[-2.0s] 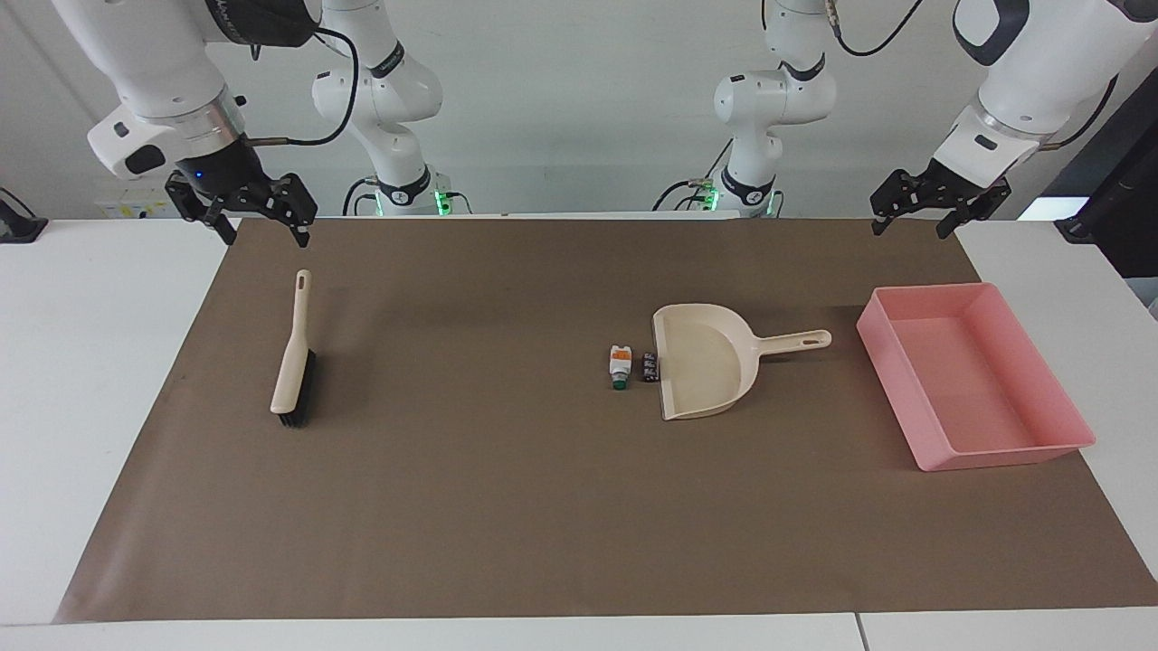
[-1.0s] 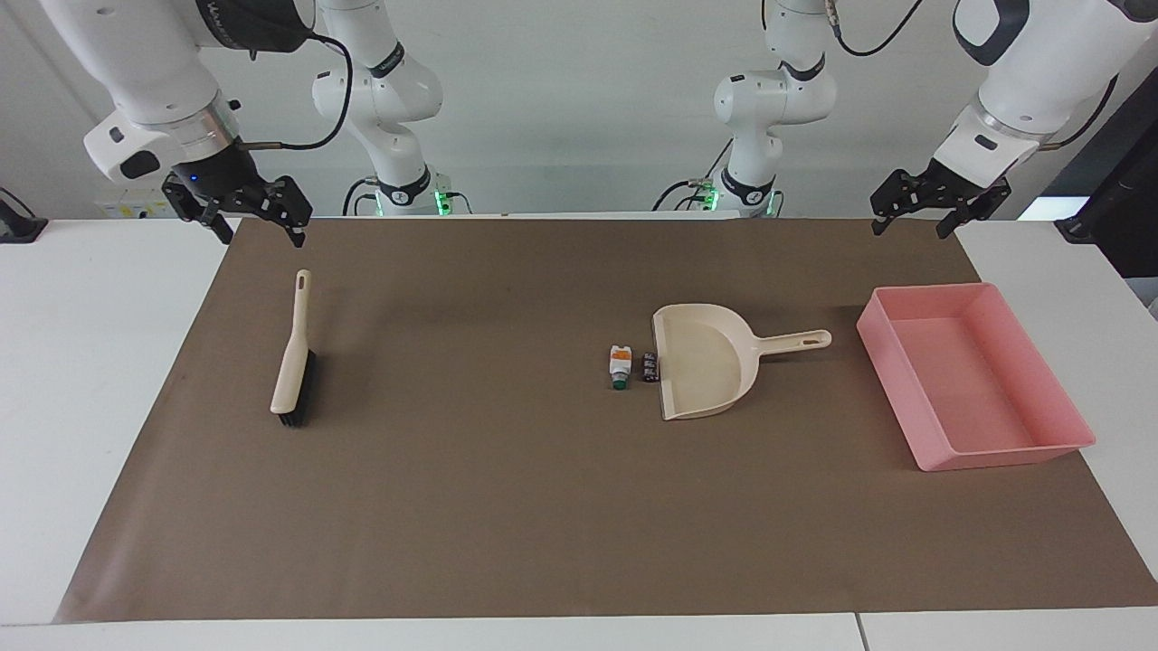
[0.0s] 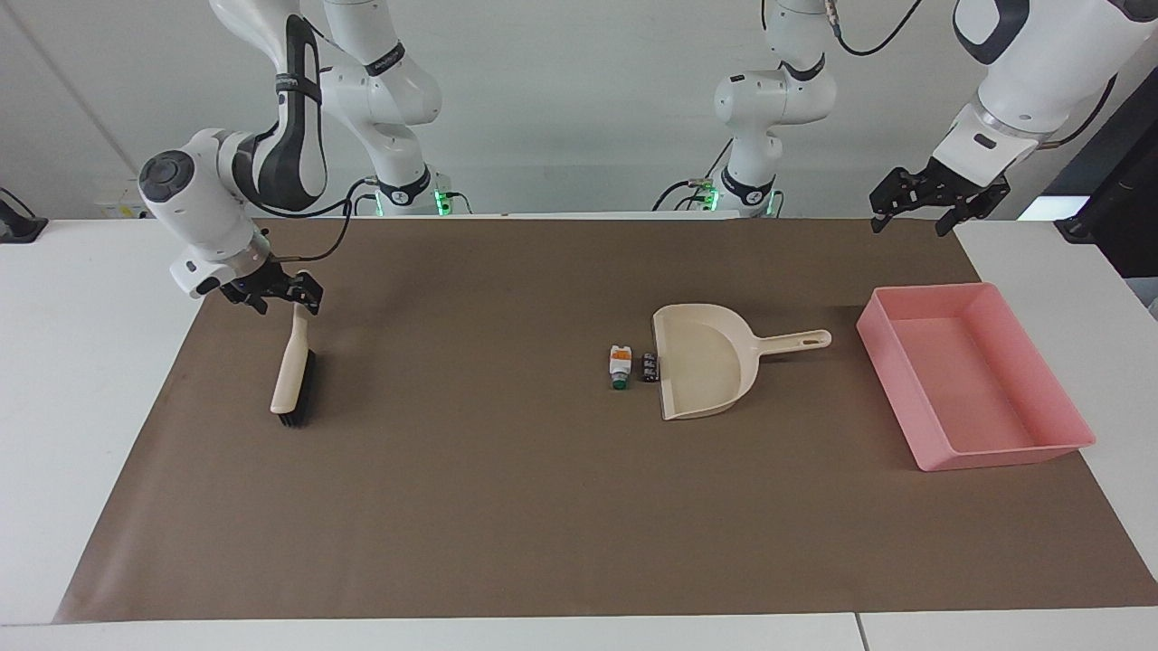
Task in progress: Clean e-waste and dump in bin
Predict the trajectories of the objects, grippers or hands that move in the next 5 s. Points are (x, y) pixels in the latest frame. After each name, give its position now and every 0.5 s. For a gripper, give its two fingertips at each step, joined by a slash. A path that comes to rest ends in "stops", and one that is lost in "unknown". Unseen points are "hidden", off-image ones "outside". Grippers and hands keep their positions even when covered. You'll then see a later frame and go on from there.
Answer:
beige hand brush: (293, 358) (293, 358) (293, 358) (287, 358) (303, 358) (382, 348) (461, 347) (483, 351) (496, 353) (535, 352) (588, 346)
robot's left gripper: (880, 226)/(940, 229) (842, 230)/(903, 243) (817, 269)/(868, 300) (783, 301)/(817, 340) (772, 322)/(794, 361) (766, 337)/(785, 376) (766, 337)/(784, 376) (768, 336)/(784, 373) (773, 338)/(780, 352) stops
robot's right gripper: (266, 311)/(314, 311) (272, 309)/(315, 310) (283, 311)/(310, 312) (294, 312)/(307, 312) (306, 308)/(320, 308) (373, 292)/(388, 291) (455, 293)/(470, 293) (474, 298)/(489, 298) (483, 300)/(498, 300) (527, 304)/(540, 304) (565, 300)/(577, 299)

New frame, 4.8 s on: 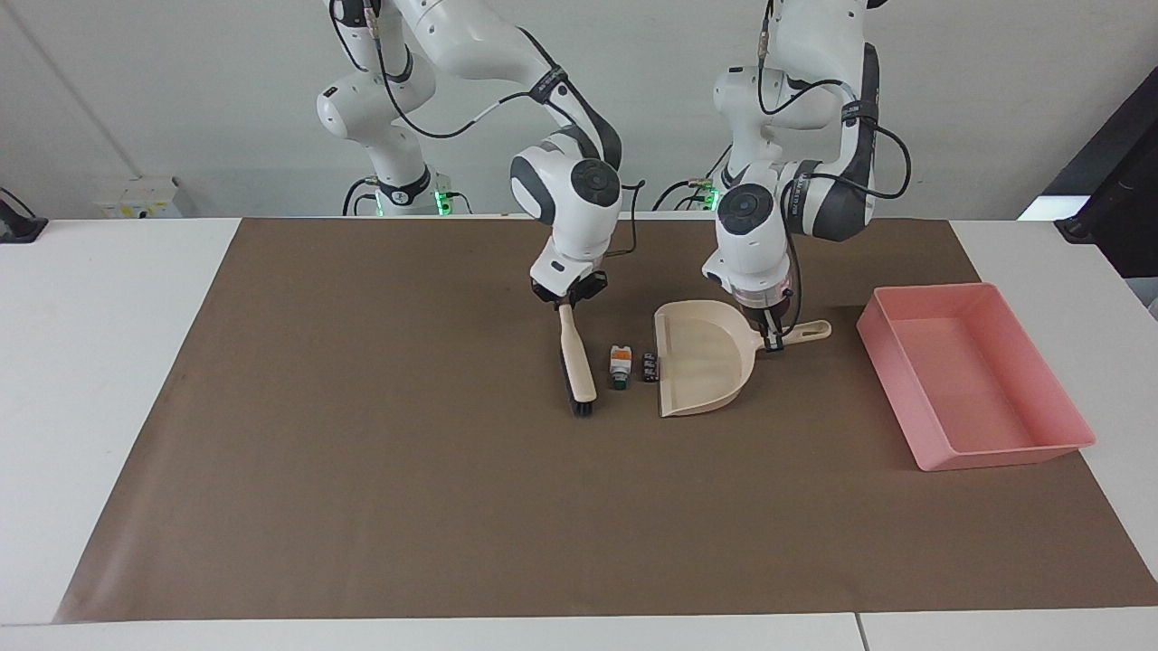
beige hand brush: (575, 351) (612, 336) (655, 334) (657, 324) (597, 316) (472, 342) (382, 368) (352, 373) (339, 375) (303, 378) (280, 377)
beige dustpan: (715, 354) (709, 353) (707, 353) (705, 353) (698, 356) (695, 357) (700, 358) (699, 349) (707, 331) (754, 316) (842, 310)
grey and green push-button switch: (621, 367) (638, 366) (677, 364) (681, 363) (673, 366) (671, 366) (674, 367) (674, 358) (683, 340) (736, 326) (838, 322)
small black capacitor: (650, 367) (655, 366) (711, 361) (706, 359) (692, 361) (690, 362) (693, 364) (693, 356) (714, 341) (769, 330) (859, 322)
robot's left gripper: (772, 335)/(775, 350) (765, 335)/(767, 350) (763, 335)/(765, 350) (760, 334)/(763, 349) (753, 339)/(756, 354) (748, 342)/(751, 358) (755, 345)/(757, 361) (752, 338)/(754, 353) (761, 326)/(763, 342) (802, 309)/(806, 326) (903, 304)/(910, 321)
robot's right gripper: (556, 308)/(569, 307) (586, 291)/(599, 289) (649, 288)/(662, 286) (648, 280)/(661, 278) (600, 260)/(614, 259) (466, 286)/(481, 287) (367, 313)/(383, 313) (350, 317)/(365, 316) (343, 318)/(358, 318) (300, 324)/(315, 323) (288, 326)/(302, 325)

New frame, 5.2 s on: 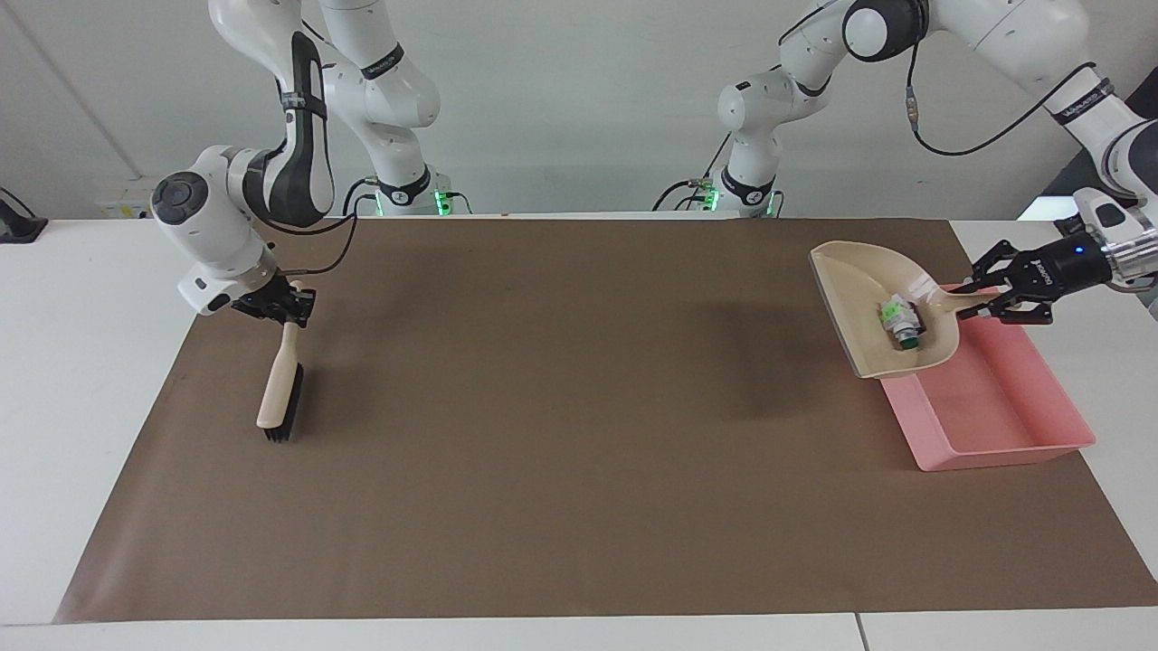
beige dustpan: (894, 311) (984, 300) (1018, 305) (1040, 316) (1069, 335) (1115, 338) (1126, 327) (1100, 322) (1003, 322) (967, 320) (927, 318)
grey and green push-button switch: (899, 324) (988, 311) (1025, 313) (1047, 322) (974, 372) hidden hidden hidden hidden hidden hidden
small black capacitor: (914, 320) (1001, 305) (1039, 306) (1065, 313) (995, 356) hidden (921, 389) stops
robot's left gripper: (954, 296)/(963, 314) (1035, 275)/(1049, 291) (1071, 266)/(1085, 281) (1106, 275)/(1121, 290) (1145, 293)/(1156, 310) outside outside outside (1079, 277)/(1090, 296) (1041, 279)/(1051, 298) (1020, 280)/(1029, 299)
robot's right gripper: (288, 324)/(302, 324) (279, 322)/(305, 322) (269, 320)/(312, 320) (241, 320)/(299, 320) (230, 258)/(295, 263) (228, 242)/(292, 251) (237, 234)/(301, 242) stops

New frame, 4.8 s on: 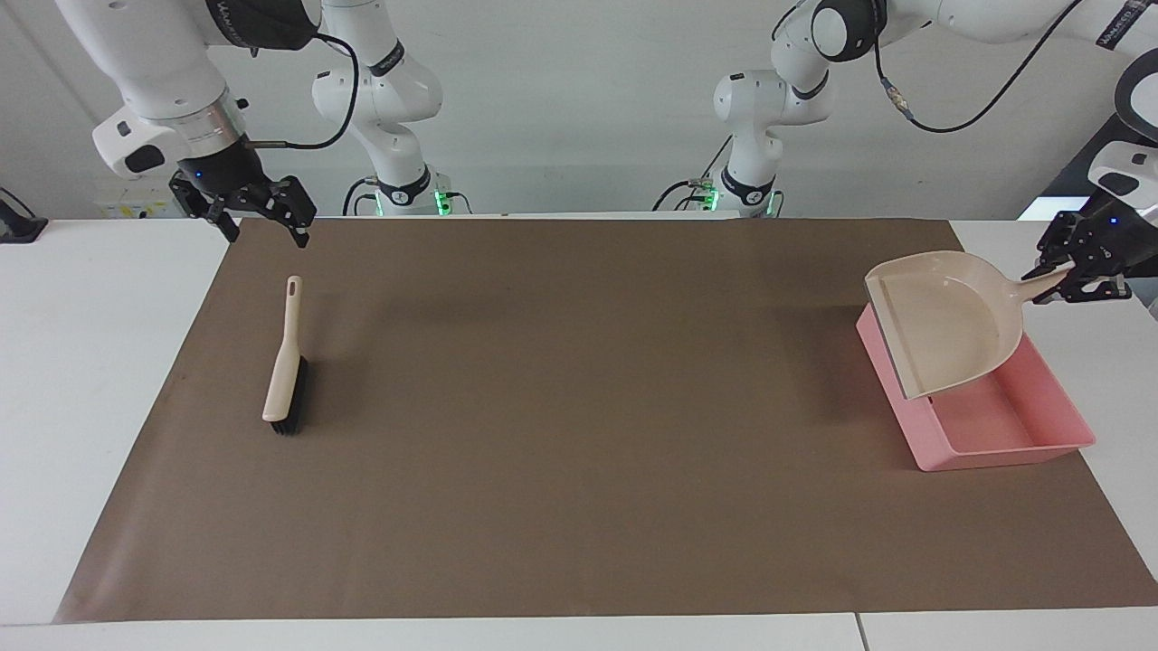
beige dustpan: (955, 318) (895, 319) (780, 351) (738, 375) (717, 376) (707, 371) (698, 367) stops
robot's left gripper: (1031, 280)/(1041, 299) (972, 284)/(981, 303) (844, 314)/(851, 333) (790, 345)/(795, 362) (768, 345)/(772, 361) (758, 347)/(762, 362) (751, 348)/(754, 363) (749, 344)/(753, 366) (752, 325)/(761, 368) (799, 309)/(816, 355) (845, 293)/(883, 336)

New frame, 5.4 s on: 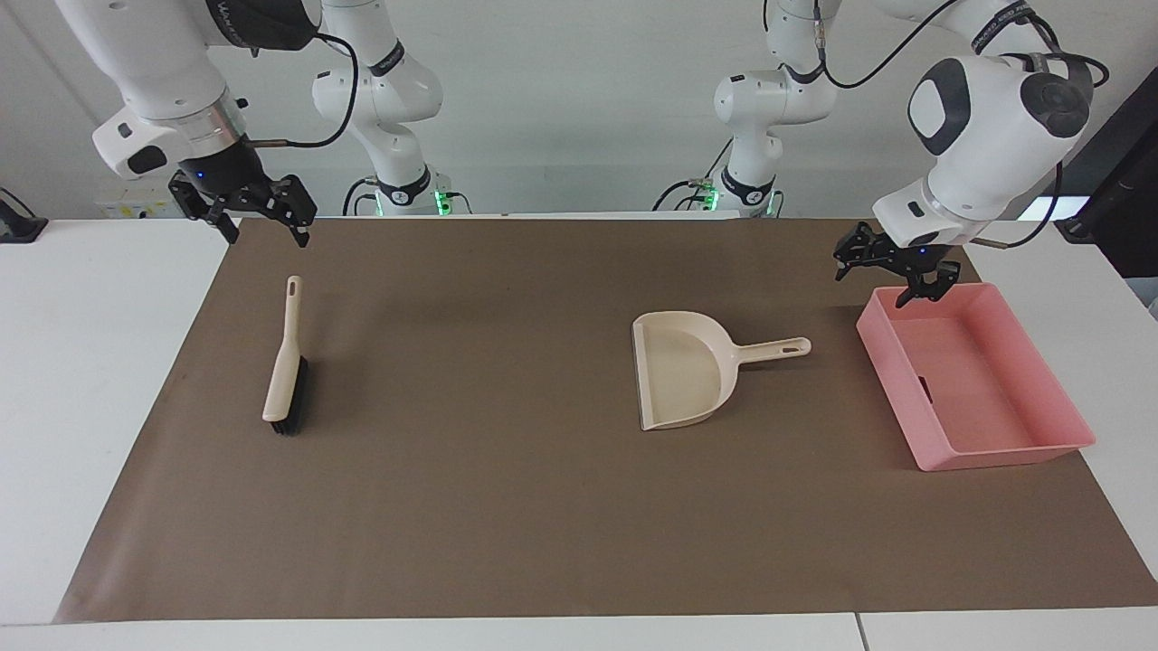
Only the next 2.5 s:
robot's left gripper: (843, 276)/(899, 301) (880, 253)/(937, 257) (895, 225)/(954, 228) (894, 219)/(958, 220) (880, 217)/(943, 221) (881, 219)/(944, 223)

